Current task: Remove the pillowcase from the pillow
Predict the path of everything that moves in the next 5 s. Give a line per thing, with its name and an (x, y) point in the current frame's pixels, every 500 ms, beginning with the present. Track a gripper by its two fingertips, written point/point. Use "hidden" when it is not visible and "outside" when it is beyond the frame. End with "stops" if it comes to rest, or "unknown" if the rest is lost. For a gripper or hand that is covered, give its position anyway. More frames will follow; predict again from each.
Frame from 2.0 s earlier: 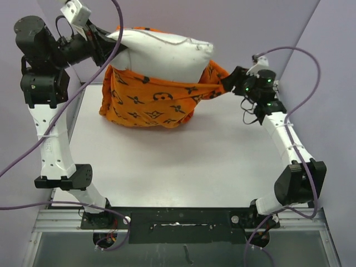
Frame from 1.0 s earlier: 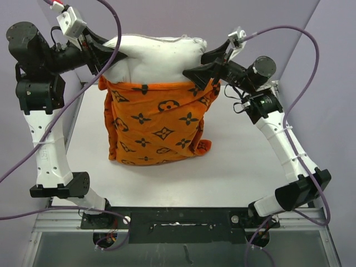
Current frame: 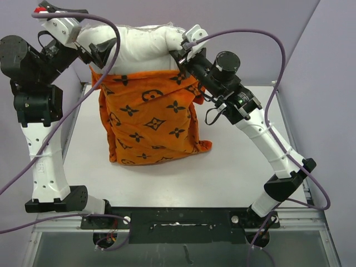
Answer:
white pillow: (142, 90) (135, 95) (127, 102) (131, 102) (131, 101) (131, 101) (132, 100) (133, 96) (132, 89) (130, 82) (136, 80)
orange patterned pillowcase: (150, 116) (145, 122) (144, 127) (143, 123) (144, 122) (144, 122) (146, 123) (146, 124) (144, 122) (142, 110) (146, 110)
robot's left gripper: (89, 12)/(116, 37) (113, 25)/(128, 61) (121, 51)/(131, 79) (130, 62)/(130, 64) (130, 57)/(131, 59) (131, 57)/(132, 60) (131, 55)/(132, 57) (128, 41)/(130, 43) (124, 32)/(126, 33) (126, 25)/(128, 27) (128, 21)/(130, 23)
robot's right gripper: (171, 50)/(173, 48) (153, 59)/(155, 57) (136, 74)/(137, 71) (170, 80)/(181, 69) (182, 108)/(192, 98) (171, 109)/(174, 106) (189, 116)/(190, 115) (193, 131)/(194, 131) (193, 137)/(194, 137) (165, 109)/(181, 95) (161, 162)/(172, 147)

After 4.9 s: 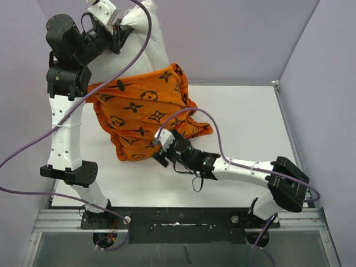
white pillow: (134, 81) (151, 75) (222, 81) (235, 79) (251, 81) (260, 81) (184, 87) (139, 94) (127, 95) (125, 95) (123, 94)
orange patterned pillowcase: (145, 111) (156, 105) (223, 111) (237, 104) (252, 96) (269, 99) (208, 109) (158, 111) (144, 111) (142, 111) (140, 111)
robot's left gripper: (130, 23)/(132, 25) (167, 29)/(169, 32) (255, 59)/(256, 63) (250, 34)/(252, 38) (286, 75)/(287, 79) (289, 71)/(291, 75) (152, 24)/(154, 26) (93, 42)/(95, 43) (90, 43)/(93, 44) (88, 44)/(91, 45) (84, 40)/(86, 41)
robot's right gripper: (156, 153)/(167, 138) (180, 148)/(195, 142) (202, 133)/(219, 132) (229, 123)/(250, 123) (238, 123)/(259, 125) (259, 127)/(281, 131) (249, 125)/(272, 128) (210, 142)/(230, 138) (192, 158)/(205, 148) (178, 159)/(188, 148) (194, 154)/(195, 154)

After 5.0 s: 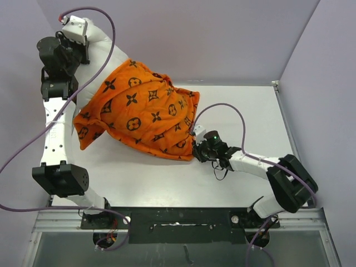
white pillow: (122, 93) (116, 77) (115, 80) (107, 93) (118, 90) (118, 91) (120, 89) (119, 83) (113, 77) (110, 74) (94, 67)
orange patterned pillowcase: (140, 111) (161, 97) (178, 107) (157, 122) (168, 128) (168, 128) (173, 128) (188, 123) (194, 128) (204, 132) (213, 139)
robot's left gripper: (84, 40)/(86, 40) (58, 22)/(61, 22) (58, 23)/(61, 23) (78, 34)/(80, 35) (105, 35)/(107, 37) (107, 39)/(109, 41) (106, 37)/(108, 38) (91, 27)/(94, 29) (68, 25)/(70, 26) (55, 16)/(58, 17) (47, 14)/(50, 15)
robot's right gripper: (194, 154)/(195, 153) (244, 137)/(245, 137) (267, 152)/(268, 153) (230, 141)/(244, 145) (208, 103)/(224, 104) (194, 109)/(208, 107) (209, 115)/(210, 115) (249, 112)/(250, 112) (266, 140)/(267, 141) (278, 149)/(279, 151) (281, 145)/(282, 146)

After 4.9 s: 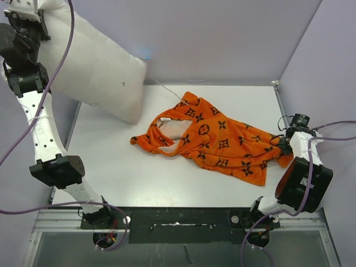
white pillow: (91, 66) (111, 70) (139, 85) (115, 75) (118, 74) (138, 83) (156, 98) (157, 114) (158, 128) stops
orange patterned pillowcase: (214, 139) (212, 139) (214, 144) (213, 142) (219, 140) stops
robot's left gripper: (38, 8)/(41, 9) (118, 35)/(120, 37) (126, 35)/(128, 38) (101, 10)/(104, 12) (108, 18)/(110, 20) (174, 82)/(175, 85) (176, 111)/(177, 113) (185, 126)/(193, 141) (140, 99)/(153, 106) (103, 135)/(119, 133) (108, 137)/(124, 137)
robot's right gripper: (282, 150)/(283, 151) (254, 114)/(265, 119) (218, 118)/(231, 120) (180, 148)/(189, 145) (222, 132)/(229, 135) (227, 119)/(241, 124) (232, 119)/(245, 125) (230, 122)/(245, 128) (235, 117)/(255, 122) (241, 141)/(262, 144) (245, 143)/(265, 146)

